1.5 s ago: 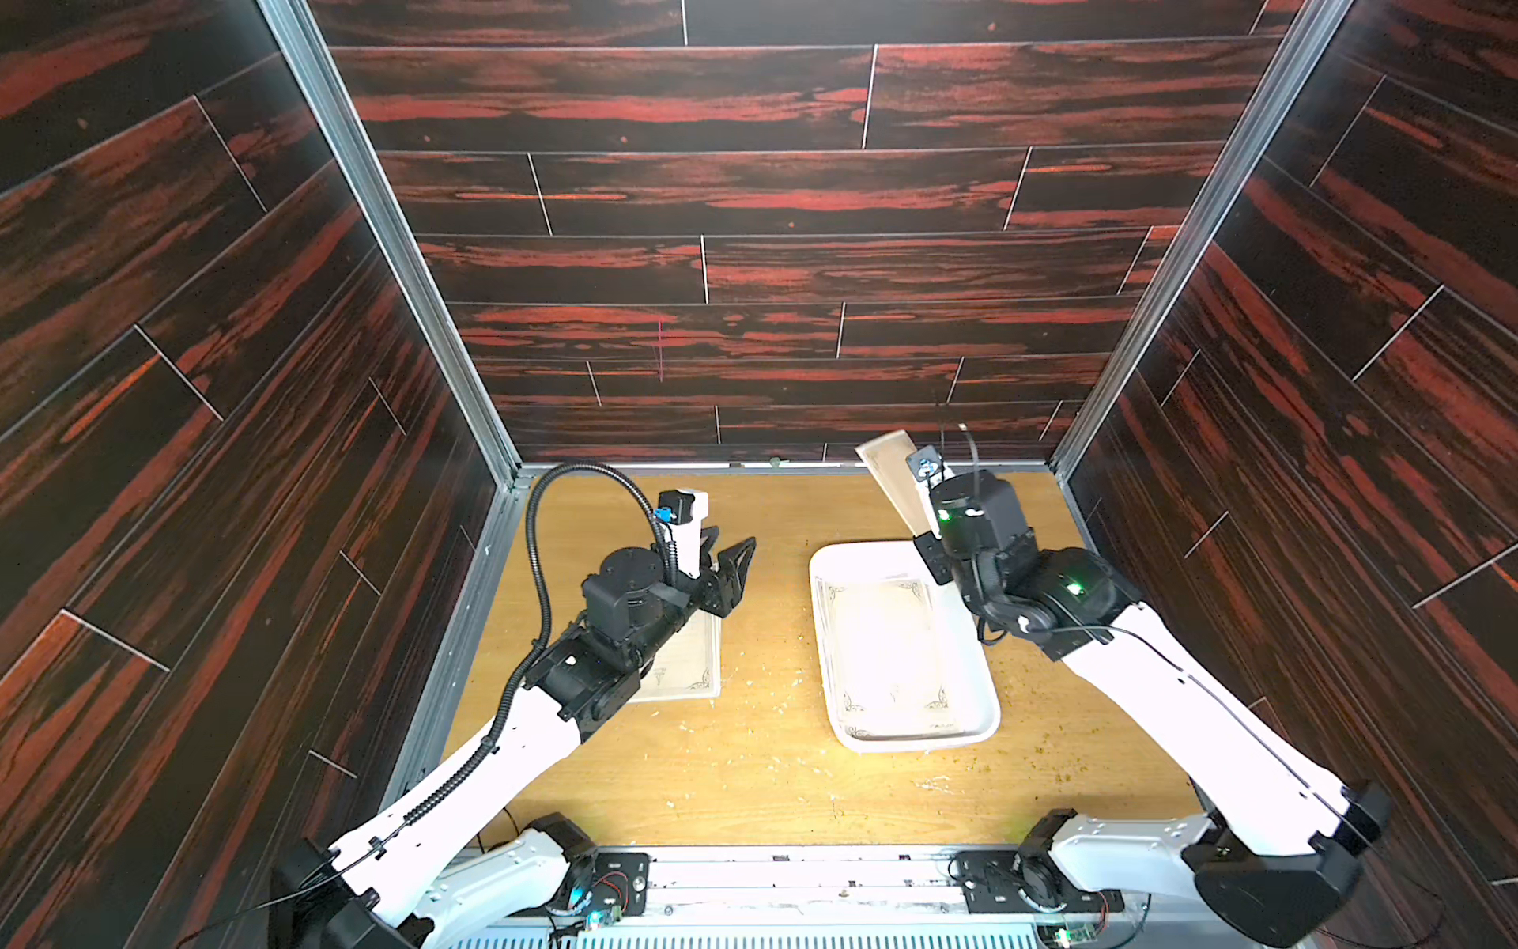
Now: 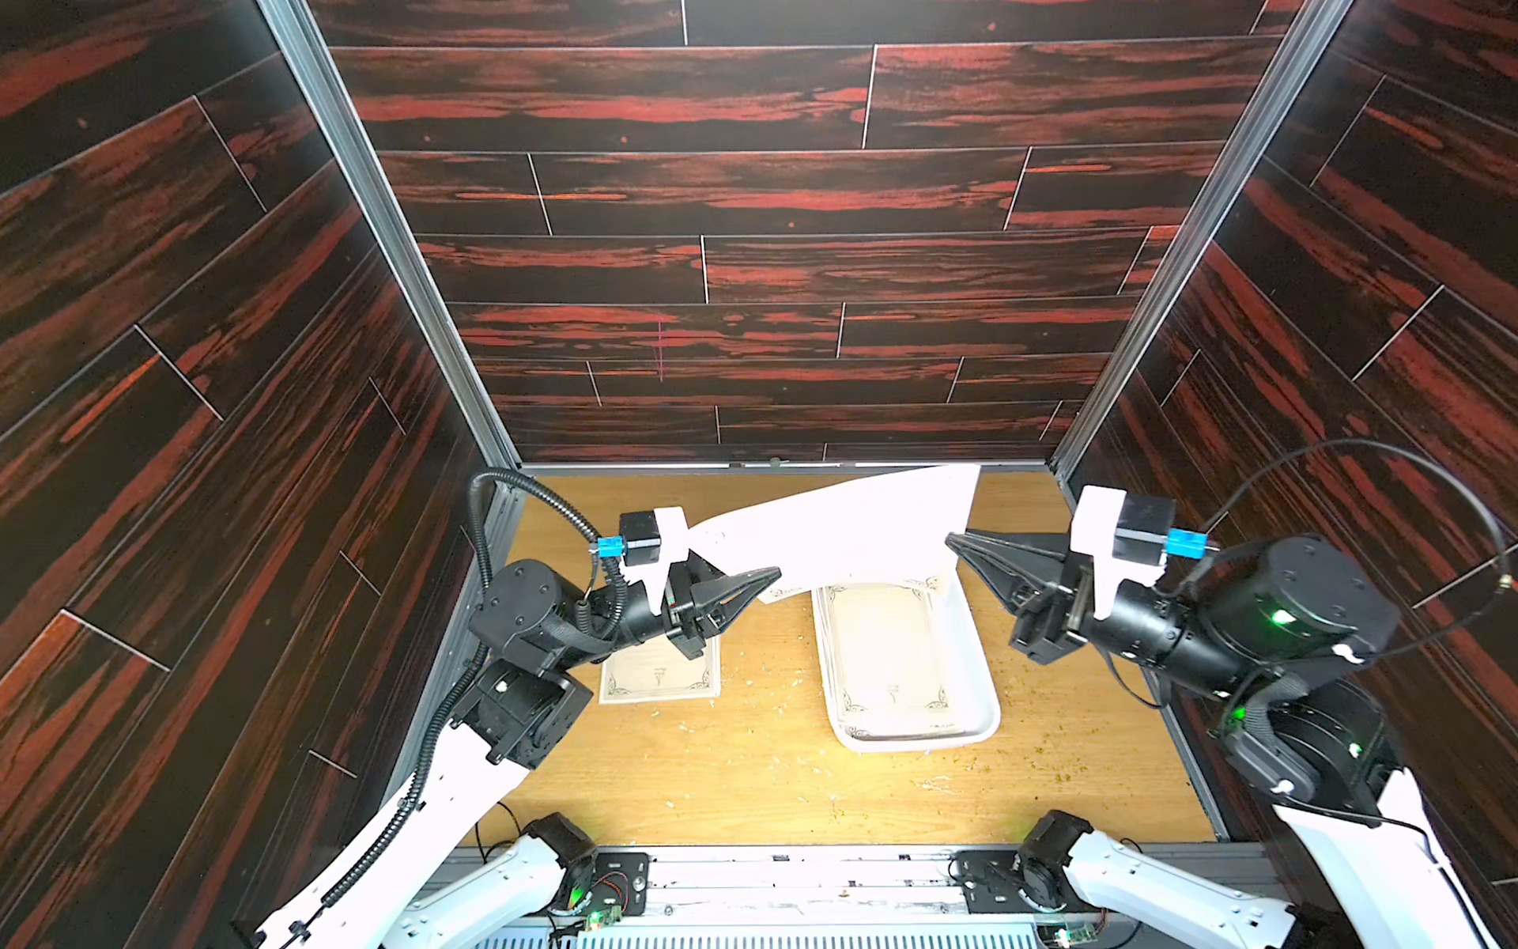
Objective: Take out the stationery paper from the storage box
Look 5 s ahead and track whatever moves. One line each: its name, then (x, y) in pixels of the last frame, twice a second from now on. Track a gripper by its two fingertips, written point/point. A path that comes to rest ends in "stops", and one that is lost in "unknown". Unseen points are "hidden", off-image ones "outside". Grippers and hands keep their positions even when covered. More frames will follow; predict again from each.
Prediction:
cream stationery sheet with ornate border: (835, 531) (841, 551) (847, 571) (841, 550) (785, 516) (727, 539) (684, 594) (672, 616) stops
robot's left gripper: (765, 540)/(775, 564) (777, 572)/(777, 573) (767, 574)/(767, 575) (772, 580)/(772, 581) (741, 560)/(741, 560) (681, 557)/(681, 557) (665, 592)/(666, 592) (660, 619)/(660, 619) (648, 626)/(649, 626) (642, 627)/(642, 627) (636, 629)/(636, 629)
robot's right gripper: (947, 534)/(947, 534) (952, 562)/(952, 562) (920, 546)/(933, 507) (891, 573)/(901, 505) (898, 501)/(916, 452) (899, 480)/(929, 442) (889, 483)/(917, 453) (879, 491)/(906, 466) stops

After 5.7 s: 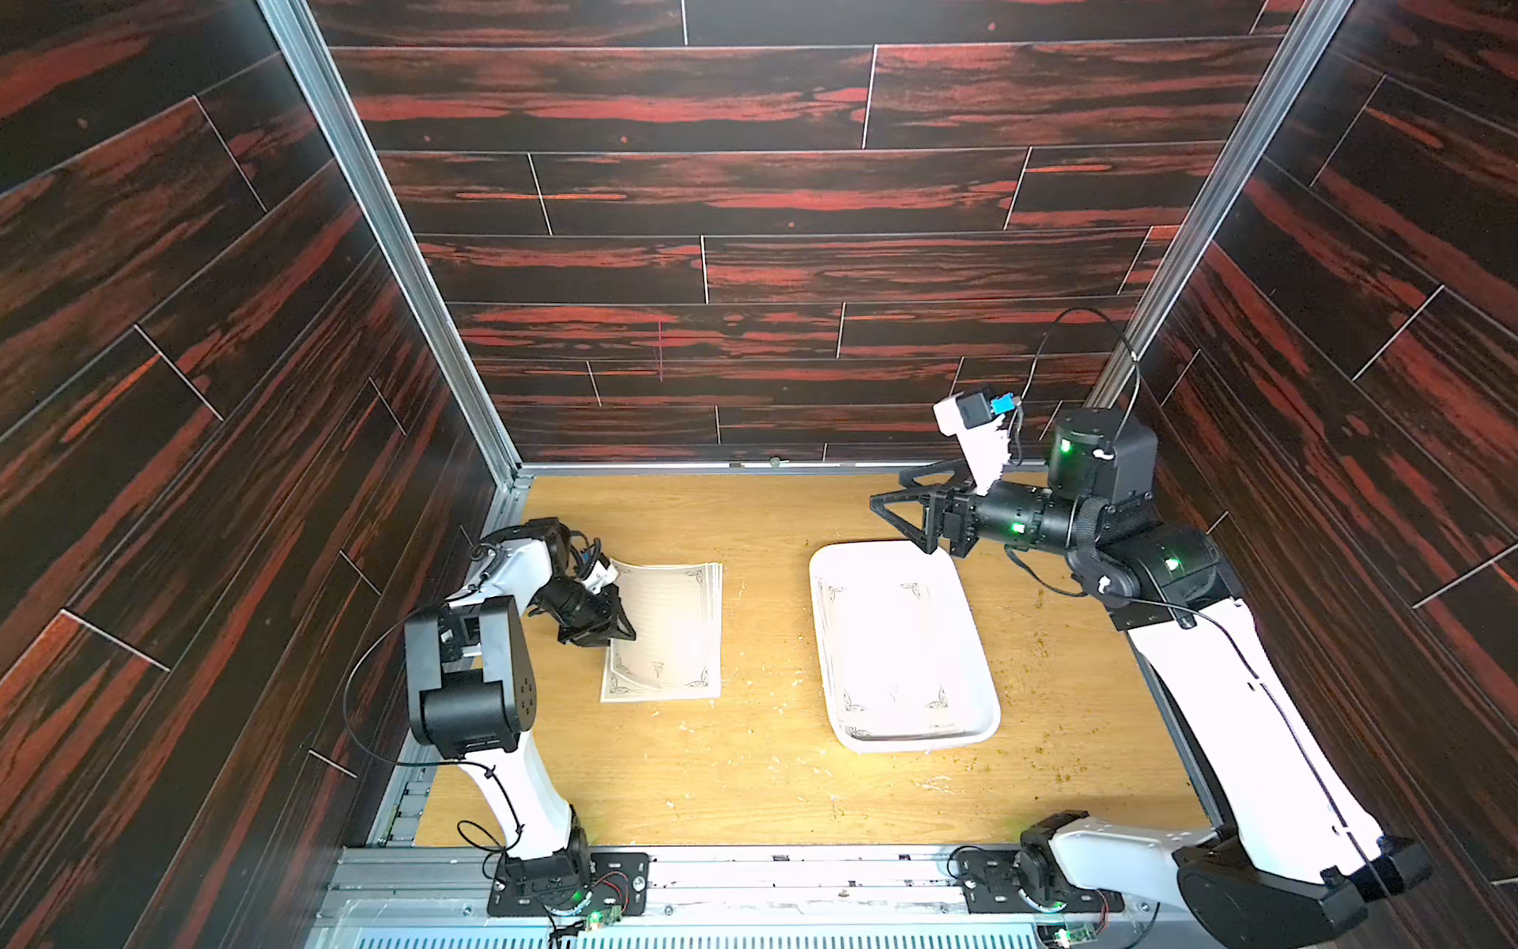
robot's left gripper: (624, 638)/(635, 633) (602, 648)/(620, 642) (569, 640)/(591, 635) (532, 579)/(559, 575) (597, 522)/(633, 530) (716, 534)/(747, 555) (753, 551)/(784, 561) (760, 576)/(791, 576) (795, 602)/(825, 599) (804, 612)/(831, 608) (806, 619)/(829, 614)
robot's right gripper: (875, 500)/(902, 478) (877, 499)/(904, 477) (889, 485)/(921, 467) (922, 488)/(970, 478) (958, 511)/(1011, 506) (967, 530)/(1019, 530) (977, 538)/(1026, 545) (944, 579)/(983, 587) (923, 590)/(958, 602) (926, 595)/(957, 605) (922, 609)/(952, 617)

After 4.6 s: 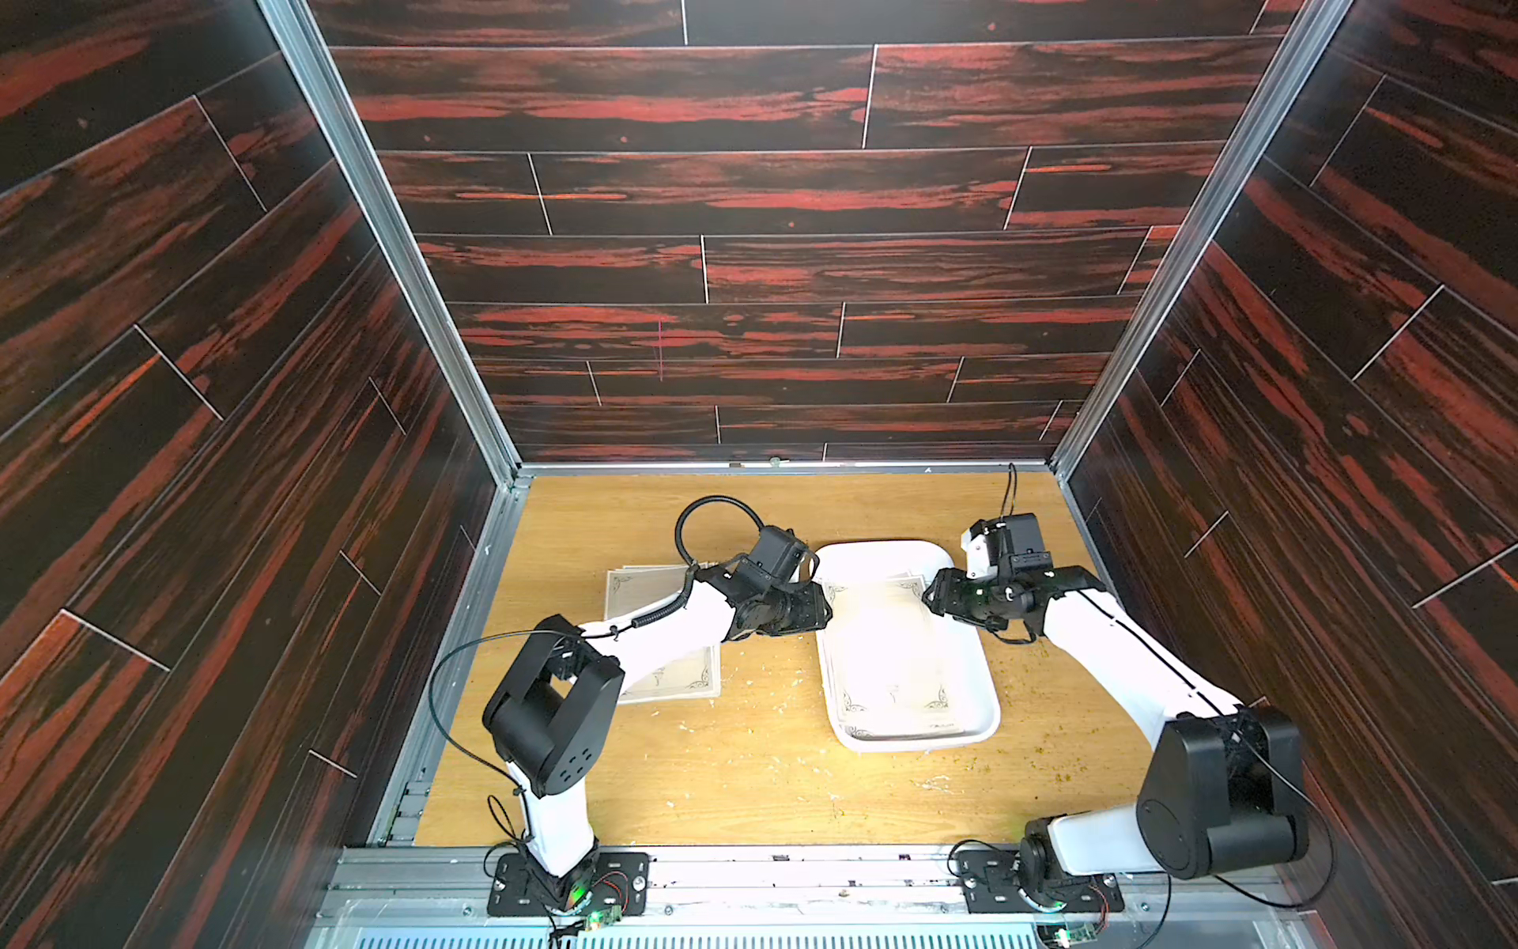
robot's right gripper: (926, 595)/(956, 605) (921, 611)/(952, 618) (918, 619)/(949, 625) (911, 624)/(943, 629) (910, 623)/(942, 629) (909, 624)/(942, 629) (905, 625)/(939, 630) (898, 623)/(932, 626) (905, 623)/(943, 626) (907, 635)/(947, 640) (907, 651)/(947, 656)

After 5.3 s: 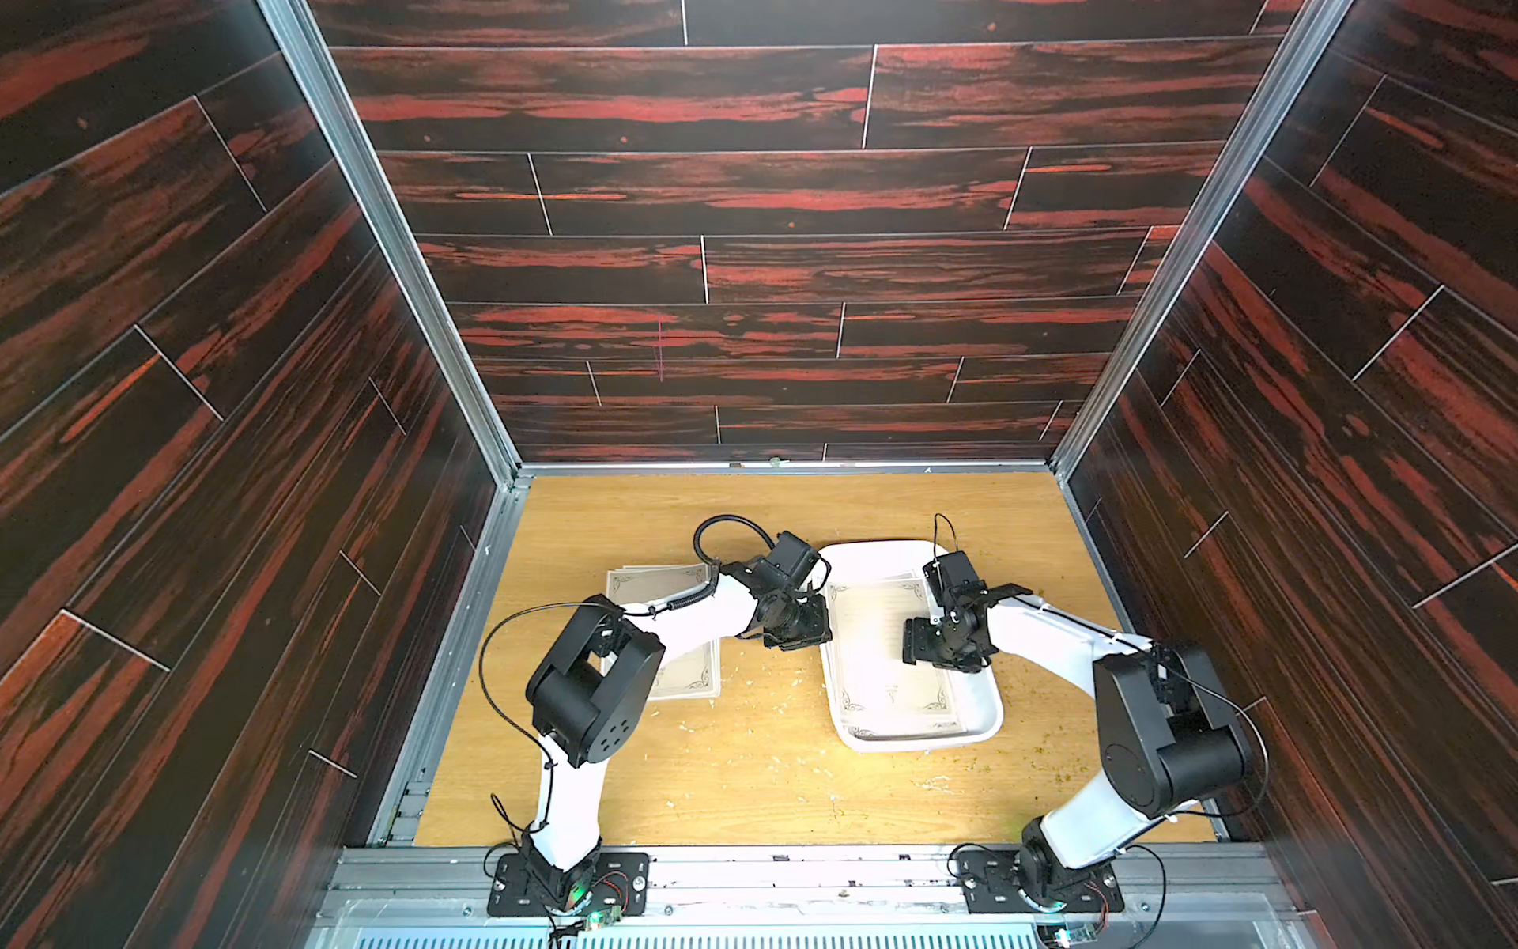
cream stationery sheet with ornate border: (889, 648) (885, 645) (878, 644) (874, 643) (872, 642) (871, 640) (879, 632) (897, 588) (920, 502) (921, 454) (880, 506)
robot's left gripper: (814, 636)/(830, 633) (814, 637)/(830, 633) (815, 635)/(831, 631) (817, 634)/(833, 630) (817, 634)/(833, 631) (817, 633)/(833, 630) (813, 625)/(837, 621) (802, 552)/(832, 552) (745, 521)/(777, 529) (776, 507)/(798, 527) (808, 498)/(817, 517)
robot's right gripper: (906, 652)/(945, 657) (906, 644)/(935, 649) (896, 643)/(916, 646) (896, 657)/(915, 662) (901, 648)/(904, 649) (895, 648)/(902, 650) (914, 636)/(914, 636) (940, 600)/(940, 600) (958, 530)/(958, 530) (1003, 516)/(1003, 516) (973, 544)/(973, 544)

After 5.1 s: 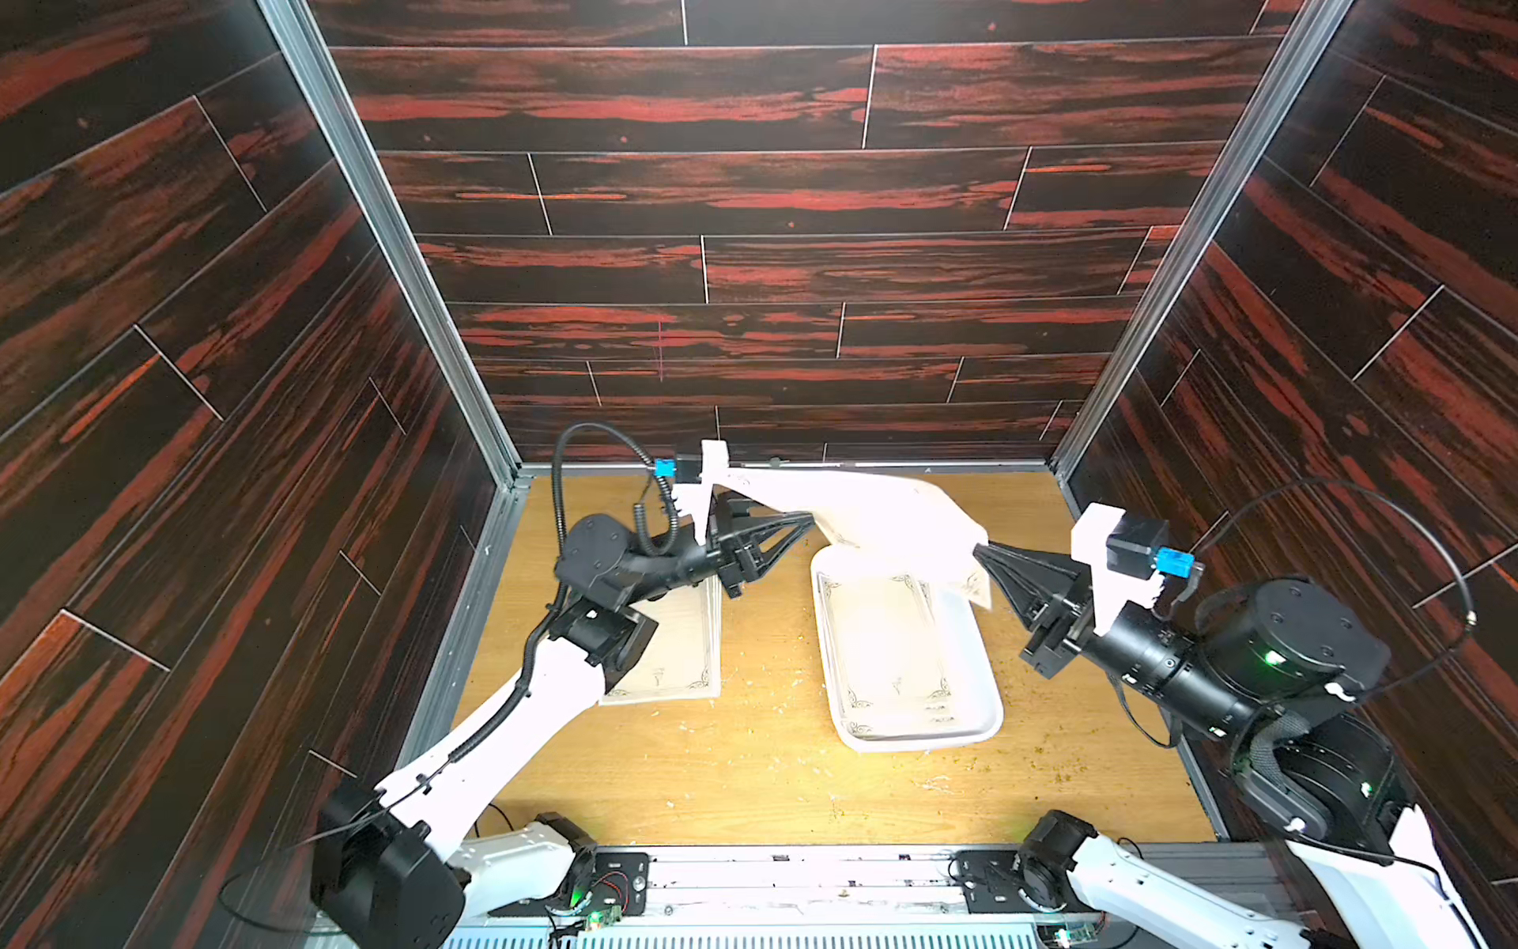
cream stationery sheet with ornate border: (870, 522) (840, 501) (837, 512) (744, 531) (680, 581) (655, 617) (659, 626) stops
robot's left gripper: (805, 499)/(810, 514) (791, 550)/(791, 553) (780, 569)/(780, 570) (705, 524)/(705, 524) (659, 584)/(660, 584) (638, 609)/(638, 609) (642, 612)/(642, 612) (634, 627)/(634, 627) (628, 626)/(629, 626) (605, 638)/(620, 630) (552, 619)/(572, 614)
robot's right gripper: (974, 547)/(974, 547) (956, 556)/(956, 556) (946, 574)/(955, 549) (904, 503)/(949, 473) (858, 527)/(897, 497) (838, 541)/(876, 513) (833, 547)/(870, 520) (829, 551)/(865, 525) (830, 554)/(866, 527) (831, 554)/(866, 529) (849, 546)/(890, 521)

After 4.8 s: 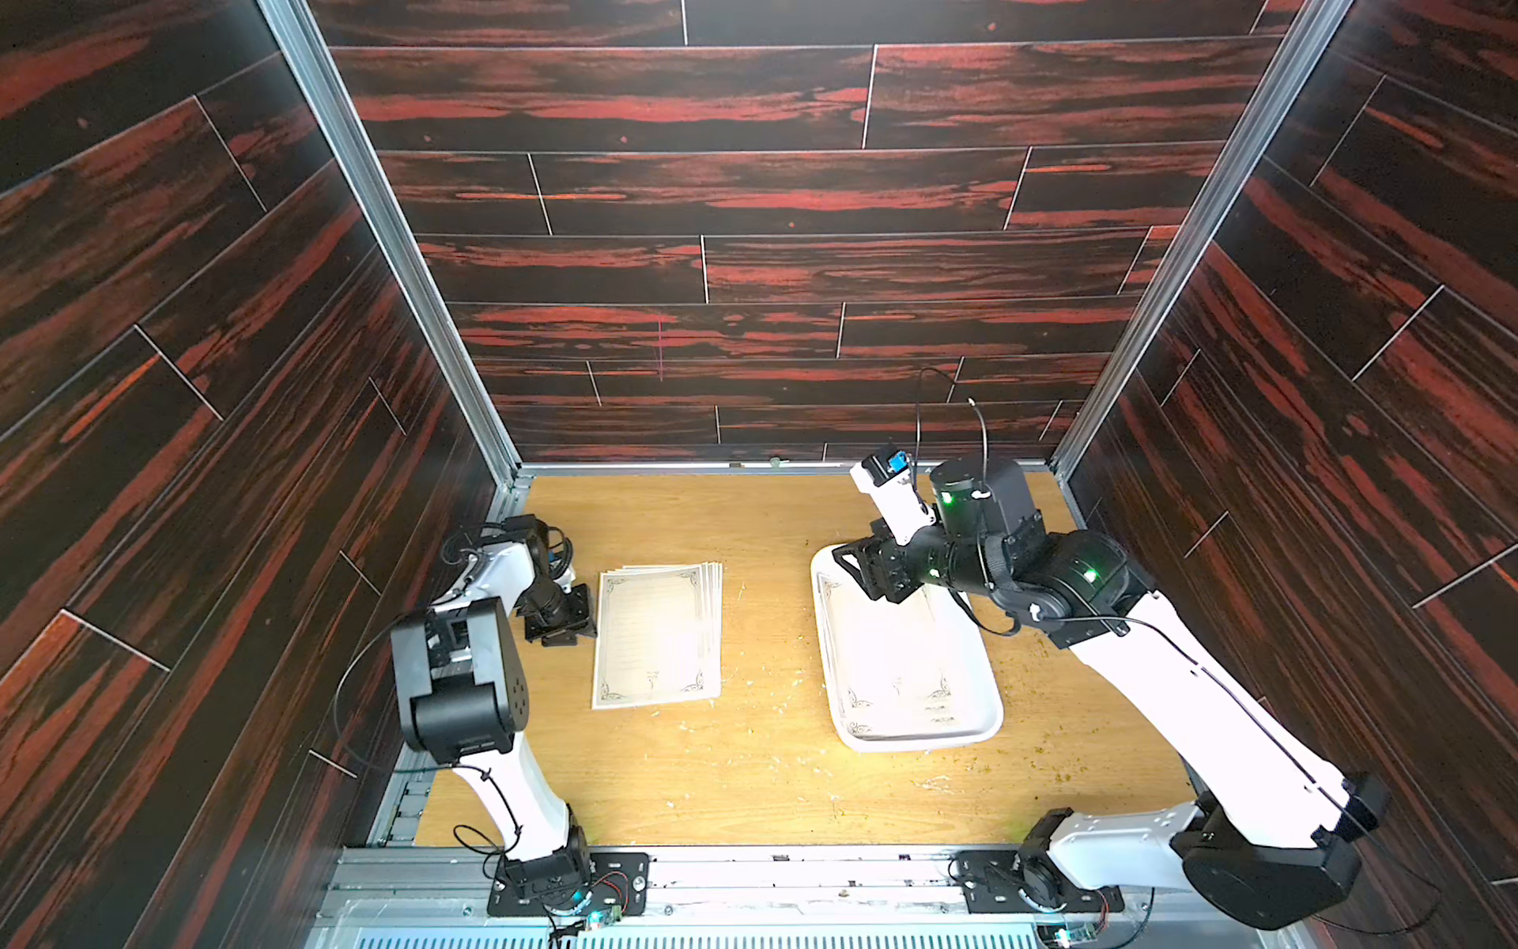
robot's left gripper: (578, 638)/(597, 631) (536, 555)/(570, 552) (657, 542)/(688, 552) (744, 600)/(773, 602) (774, 608)/(803, 605) (784, 620)/(812, 616) (792, 619)/(820, 615) stops
robot's right gripper: (836, 553)/(871, 528) (875, 537)/(921, 517) (948, 545)/(996, 540) (935, 602)/(972, 604) (925, 615)/(956, 619) (920, 620)/(953, 624) (918, 626)/(951, 630) (912, 631)/(944, 636) (909, 631)/(940, 635) (909, 631)/(937, 635) (910, 630)/(922, 632)

